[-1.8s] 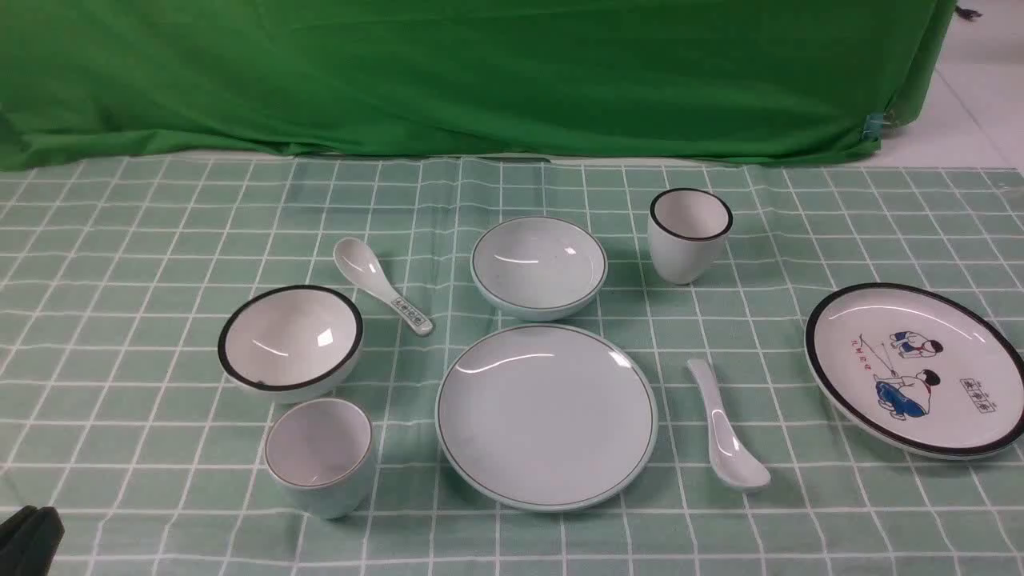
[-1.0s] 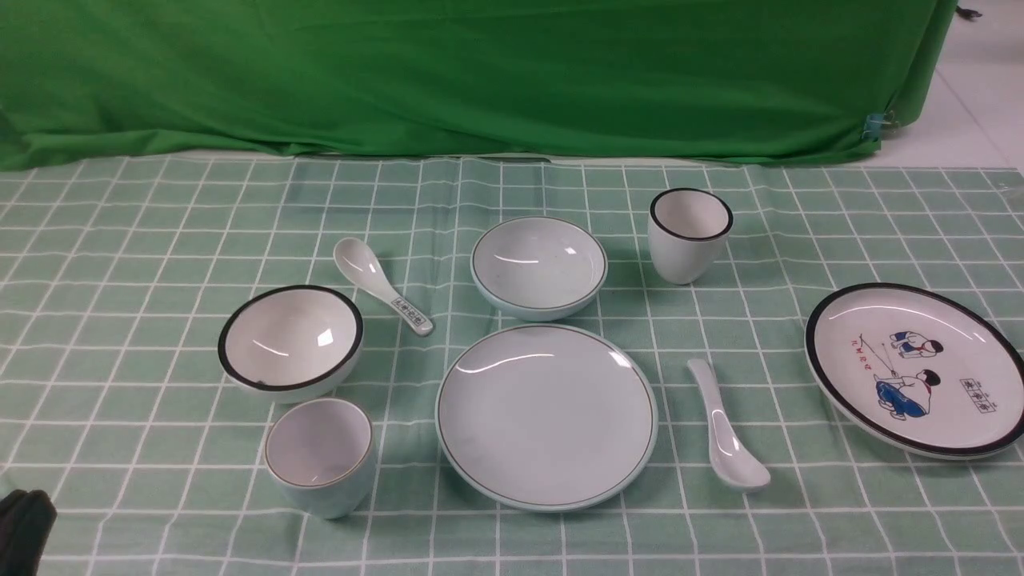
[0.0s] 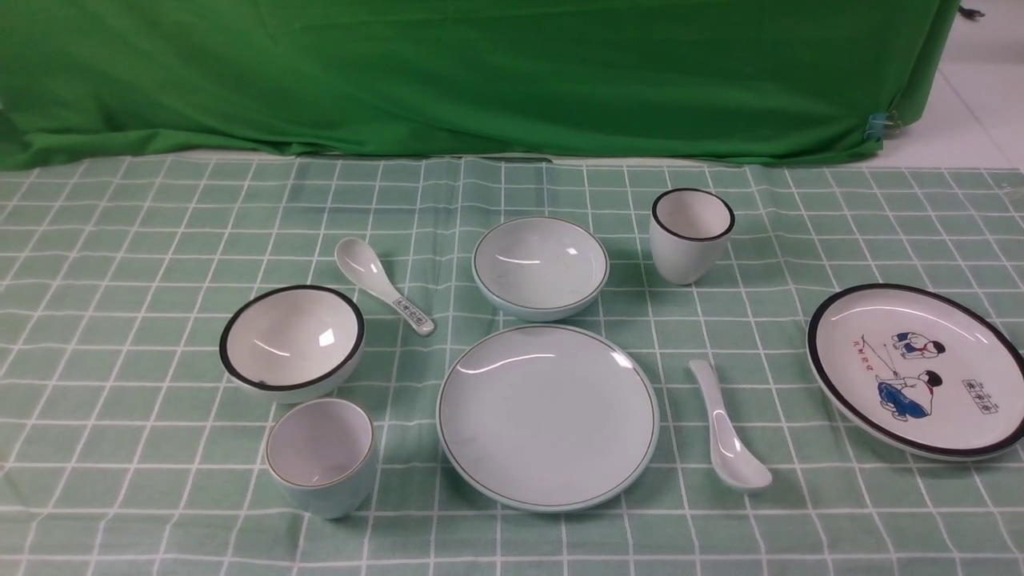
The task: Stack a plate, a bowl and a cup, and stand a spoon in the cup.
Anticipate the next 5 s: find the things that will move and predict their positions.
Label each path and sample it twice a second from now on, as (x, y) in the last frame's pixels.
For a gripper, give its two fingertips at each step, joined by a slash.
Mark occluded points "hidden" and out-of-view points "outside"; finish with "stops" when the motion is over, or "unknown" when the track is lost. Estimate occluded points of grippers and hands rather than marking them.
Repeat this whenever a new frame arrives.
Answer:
pale blue bowl: (539, 269) (539, 269) (541, 276) (553, 310) (564, 344) (568, 377) (550, 395) stops
pale blue cup: (320, 458) (320, 458) (320, 458) (320, 458) (320, 458) (320, 458) (320, 458) (320, 458) (331, 428) (357, 355) (453, 366)
robot's left gripper: outside (356, 185)/(356, 185) (467, 216)/(508, 225) (479, 283)/(514, 287) (486, 142)/(489, 142) (505, 361)/(508, 362) (469, 364)/(497, 372) (247, 353)/(272, 356) (243, 435)/(310, 435) (310, 344)/(315, 344) (510, 332)/(515, 333)

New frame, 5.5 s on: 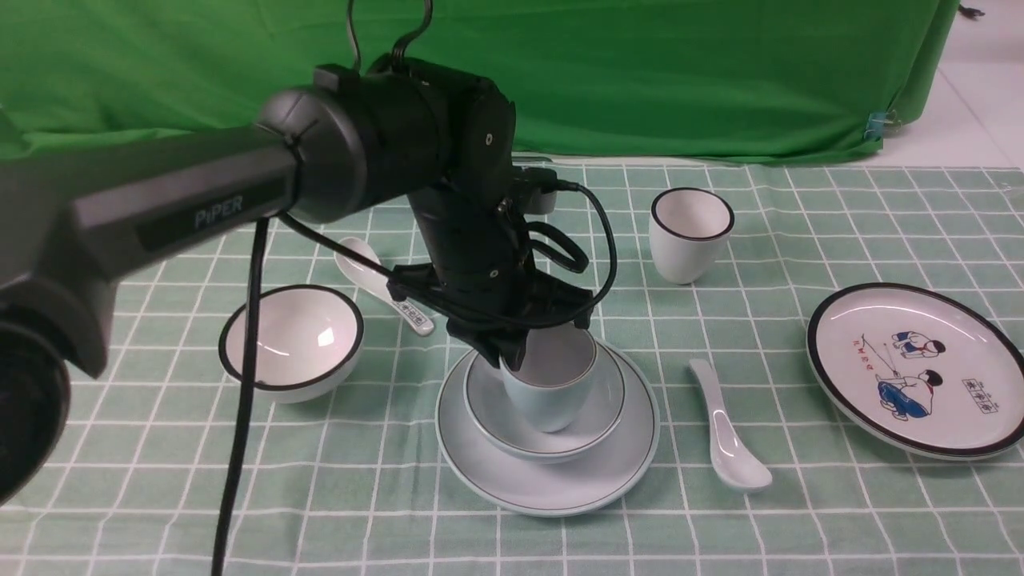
plain pale ceramic spoon: (726, 427) (726, 427) (726, 427) (679, 367) (601, 267) (555, 266) (531, 331) stops
robot's left gripper: (507, 360)/(513, 361) (471, 305)/(510, 315) (325, 268)/(326, 268) (146, 398)/(148, 398) (116, 376)/(118, 376) (96, 360)/(98, 360) (104, 344)/(106, 344) (174, 230)/(175, 230) (140, 271)/(142, 272) (65, 452)/(67, 453) (65, 406)/(66, 407)
robot's right gripper: outside (890, 372)/(949, 359) (708, 359)/(764, 342) (690, 389)/(712, 382) (627, 101)/(651, 96) (524, 202)/(547, 194) (520, 274)/(558, 257) outside outside outside outside

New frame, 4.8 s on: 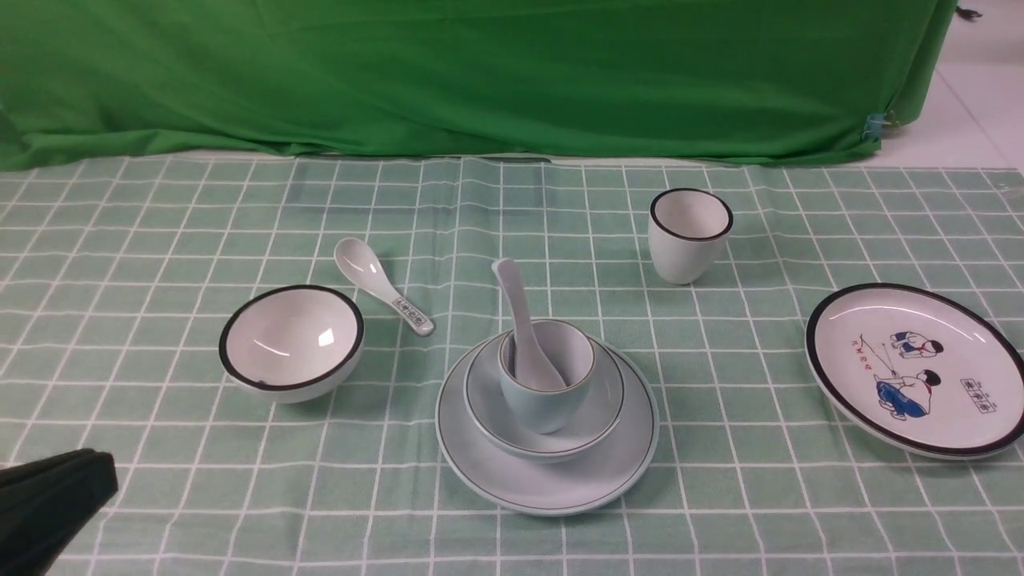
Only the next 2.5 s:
robot's left gripper: (90, 475)/(91, 476) outside (30, 527)/(33, 527) stops

